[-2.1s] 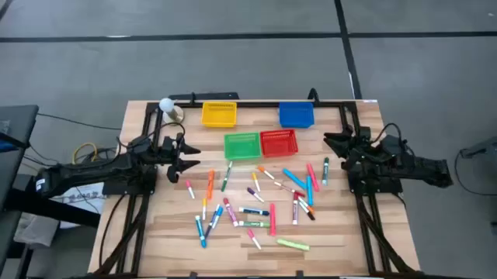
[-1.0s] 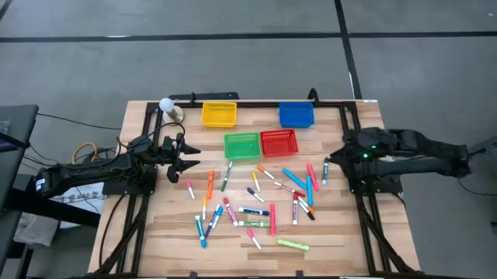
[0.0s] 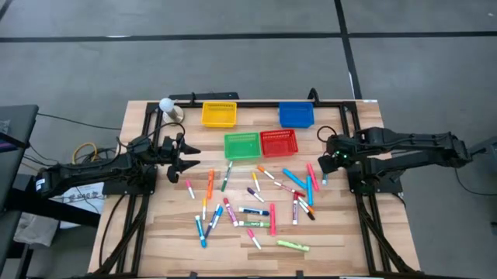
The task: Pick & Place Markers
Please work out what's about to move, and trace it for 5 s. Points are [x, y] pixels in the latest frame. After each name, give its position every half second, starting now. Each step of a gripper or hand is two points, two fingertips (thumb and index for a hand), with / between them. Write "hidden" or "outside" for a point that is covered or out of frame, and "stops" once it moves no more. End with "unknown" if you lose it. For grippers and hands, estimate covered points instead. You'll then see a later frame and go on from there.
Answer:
robot's right gripper: [326, 168]/[334, 166] [310, 189]/[316, 183] [316, 217]/[319, 209] [304, 225]/[307, 218] [305, 223]/[307, 215] [305, 214]/[308, 207] [304, 209]/[307, 203] [304, 209]/[306, 203] [305, 212]/[308, 206] stops

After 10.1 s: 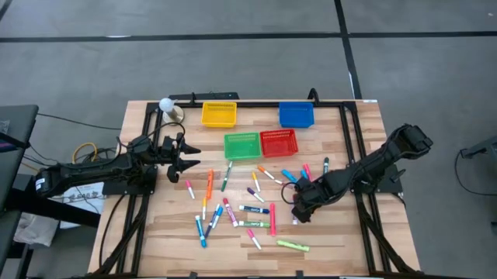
hand on the right: outside outside outside outside [339, 274]/[343, 268] [335, 275]/[339, 269] [330, 272]/[333, 263] [329, 271]/[333, 262] [329, 271]/[333, 262] outside outside
robot's right gripper: [305, 205]/[306, 205] [288, 180]/[289, 179] [284, 121]/[285, 120] [301, 90]/[302, 89] [298, 98]/[298, 96] [295, 106]/[295, 104] [290, 109]/[291, 108] [295, 113]/[296, 111] [294, 114]/[295, 112] [288, 108]/[290, 104] [285, 112]/[287, 108]

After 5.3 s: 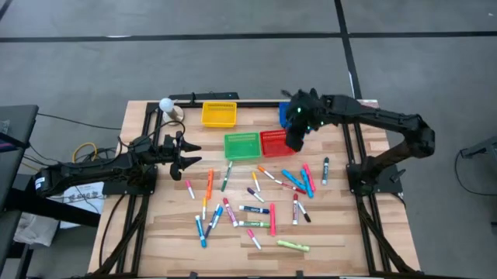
robot's right gripper: [287, 135]/[289, 130] [295, 169]/[297, 164] [297, 189]/[300, 184] [302, 209]/[306, 203] [308, 215]/[313, 206] [306, 216]/[311, 208] [301, 213]/[306, 207] [302, 211]/[304, 209] stops

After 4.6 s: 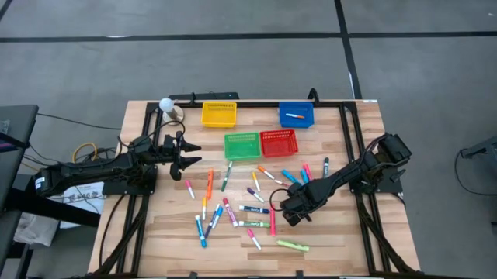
hand on the right: outside outside outside outside outside outside outside [334, 273]/[339, 264] [324, 268]/[328, 257] [320, 267]/[324, 256] [320, 267]/[322, 255]
robot's right gripper: [301, 212]/[304, 209] [302, 213]/[304, 211] [300, 214]/[302, 213] [298, 206]/[300, 205] [297, 170]/[298, 168] [303, 126]/[304, 125] [300, 100]/[301, 98] [299, 102]/[299, 100] [294, 111]/[295, 110] [292, 117]/[292, 115] [291, 117]/[291, 115]

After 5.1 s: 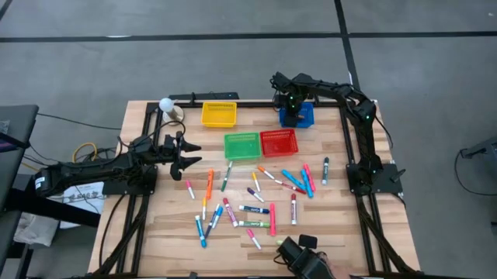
robot's right gripper: [291, 117]/[291, 114] [291, 118]/[292, 114] [279, 119]/[280, 114] [267, 139]/[268, 134] [269, 152]/[271, 147] [269, 169]/[271, 164] [270, 181]/[272, 174] [268, 180]/[270, 173] [264, 173]/[267, 167] [265, 175]/[268, 170] [266, 176]/[268, 172]

